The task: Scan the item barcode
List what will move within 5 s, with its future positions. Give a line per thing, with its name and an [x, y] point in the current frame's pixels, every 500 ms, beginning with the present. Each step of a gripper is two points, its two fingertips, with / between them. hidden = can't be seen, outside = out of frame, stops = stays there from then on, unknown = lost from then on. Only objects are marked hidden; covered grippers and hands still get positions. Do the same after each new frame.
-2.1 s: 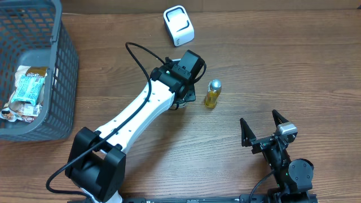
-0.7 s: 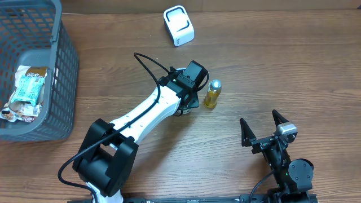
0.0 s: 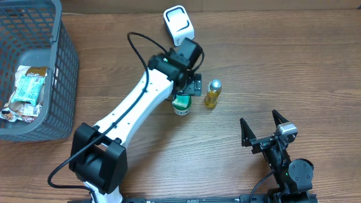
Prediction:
green-lidded jar: [182, 104] [182, 104] [182, 104] [182, 104] [182, 104] [182, 104] [182, 104] [187, 105] [191, 105] stops
small teal tissue pack: [182, 96] [182, 96] [182, 96] [176, 99] [171, 102] [167, 105] [169, 107] [173, 107] [172, 106] [162, 100] [156, 97]
robot's left gripper: [165, 88]/[193, 88] [170, 89]/[181, 90] [178, 93]/[180, 93] [165, 85]/[166, 85] [146, 92]/[146, 92] [161, 100]/[161, 100] [164, 102]/[164, 102] [169, 101]/[169, 101] [169, 103]/[169, 103] [157, 93]/[157, 93] [152, 98]/[153, 98]

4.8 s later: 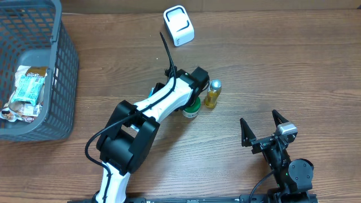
small teal tissue pack: [156, 96] [157, 97] [157, 98] hidden [155, 101] [155, 102] [160, 102] [167, 103] stops
robot's left gripper: [153, 97]/[153, 97] [152, 98]/[155, 99] [153, 99]/[157, 101] [148, 91]/[159, 94] [144, 95]/[158, 97] [152, 103]/[158, 103] [159, 102]/[163, 103] [165, 104]/[170, 104] [164, 97]/[173, 98] [158, 84]/[162, 85] [135, 80]/[139, 81]

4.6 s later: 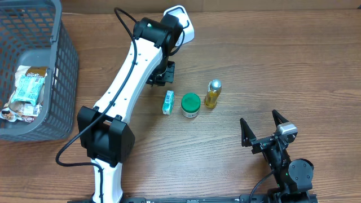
robot's left gripper: [154, 84]/[157, 84] [125, 77]/[130, 77] [28, 66]/[53, 51] outside/[11, 49] outside/[15, 54] outside/[26, 74] [17, 92]/[45, 85] [15, 93]/[43, 86] [21, 99]/[45, 94] [22, 101]/[45, 96] [33, 98]/[39, 96]

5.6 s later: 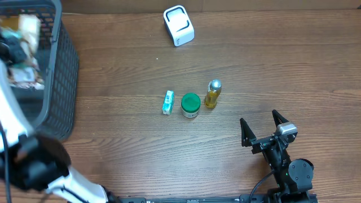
brown and white snack pouch: [20, 52] [23, 39] [101, 53] [135, 88] [139, 101] [138, 105] [137, 107] stops
flat teal packet: [15, 47] [10, 33] [94, 48] [133, 83] [139, 99] [139, 101] stops
robot's left gripper: [5, 57]/[12, 54] [6, 43]/[13, 38] [98, 57]/[105, 55] [127, 89]/[134, 88] [131, 102]/[137, 100] [124, 106]/[145, 103] [135, 90]/[139, 89] [132, 106]/[140, 106] [132, 107]/[145, 106] [132, 109]/[147, 108] [120, 81]/[139, 79]

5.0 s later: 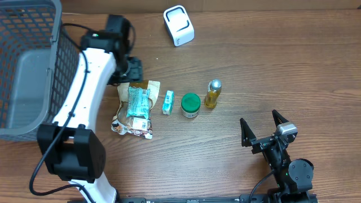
robot's left gripper: [118, 81]/[137, 78] [86, 83]/[107, 76] [79, 85]/[107, 75] [81, 84]/[108, 75] [84, 84]/[112, 74] stops

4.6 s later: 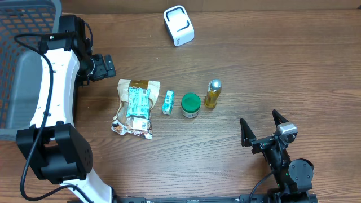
robot's right gripper: [244, 119]/[272, 111] [244, 119]/[272, 111] [243, 119]/[271, 111] [242, 121]/[268, 114] [249, 122]/[277, 113] [261, 116]/[288, 111] [239, 89]/[266, 96] [229, 79]/[249, 87] [219, 85]/[239, 90] [210, 83]/[233, 88] [208, 88]/[231, 92]

